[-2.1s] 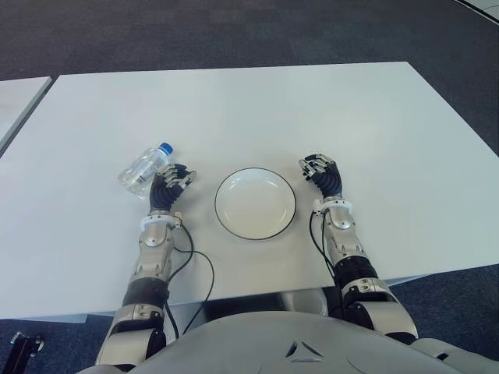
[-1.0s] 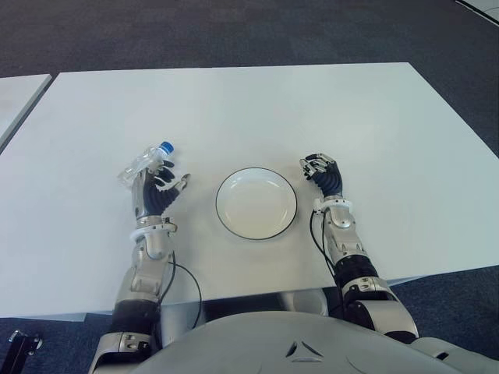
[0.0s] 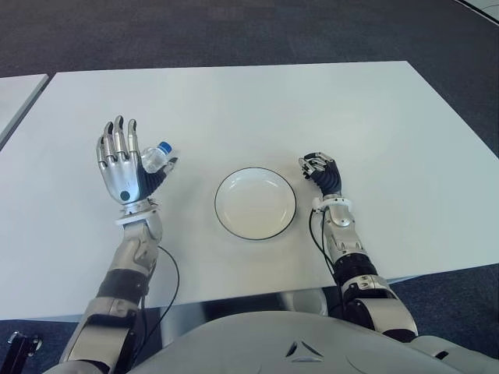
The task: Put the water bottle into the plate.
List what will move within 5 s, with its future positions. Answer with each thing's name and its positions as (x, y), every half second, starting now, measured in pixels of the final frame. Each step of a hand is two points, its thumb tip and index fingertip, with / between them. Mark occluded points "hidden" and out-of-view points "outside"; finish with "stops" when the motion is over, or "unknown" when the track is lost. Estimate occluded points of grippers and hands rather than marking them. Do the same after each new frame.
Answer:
clear water bottle with blue cap: (145, 169) (145, 169) (145, 167) (144, 164) (143, 163) (143, 164) (143, 164) (143, 162) (153, 160) (175, 157) (199, 162)
left robot hand: (176, 158)/(133, 120) (180, 153)/(137, 120) (181, 158)/(148, 129) (180, 162)/(152, 135) (176, 164)/(151, 140) (172, 165)/(149, 145) (171, 165)/(148, 145) (171, 163)/(146, 144) (181, 163)/(157, 142) (201, 165)/(183, 138) (224, 173)/(211, 142)

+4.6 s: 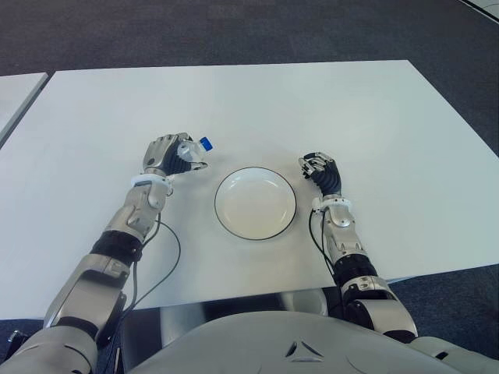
clear water bottle with blue cap: (181, 157) (206, 164) (231, 171) (253, 181) (260, 201) (259, 203) (256, 200) (256, 200) (256, 198) (252, 191) (251, 186)
white plate with dark rim: (256, 203) (256, 203) (256, 203) (256, 203) (256, 203) (256, 203) (256, 203) (256, 203) (255, 202) (251, 196) (250, 194)
left robot hand: (207, 165)/(189, 137) (230, 176)/(219, 144) (253, 187)/(248, 151) (273, 200)/(273, 161) (276, 220)/(280, 183) (274, 223)/(279, 187) (273, 219)/(276, 184) (272, 218)/(278, 183) (270, 217)/(283, 175) (268, 209)/(281, 165) (269, 205)/(279, 160)

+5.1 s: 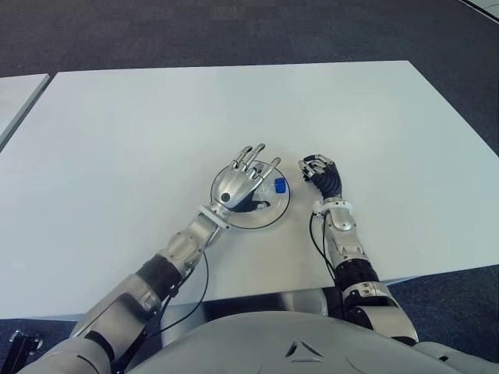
left robot hand: (270, 204)/(279, 159) (272, 197)/(270, 151) (273, 190)/(260, 143) (275, 183)/(251, 135) (247, 170)/(207, 130) (218, 156)/(166, 126) (192, 157)/(145, 137) (177, 166)/(138, 151) (179, 175)/(150, 157) (184, 177)/(165, 159) (188, 175)/(171, 157)

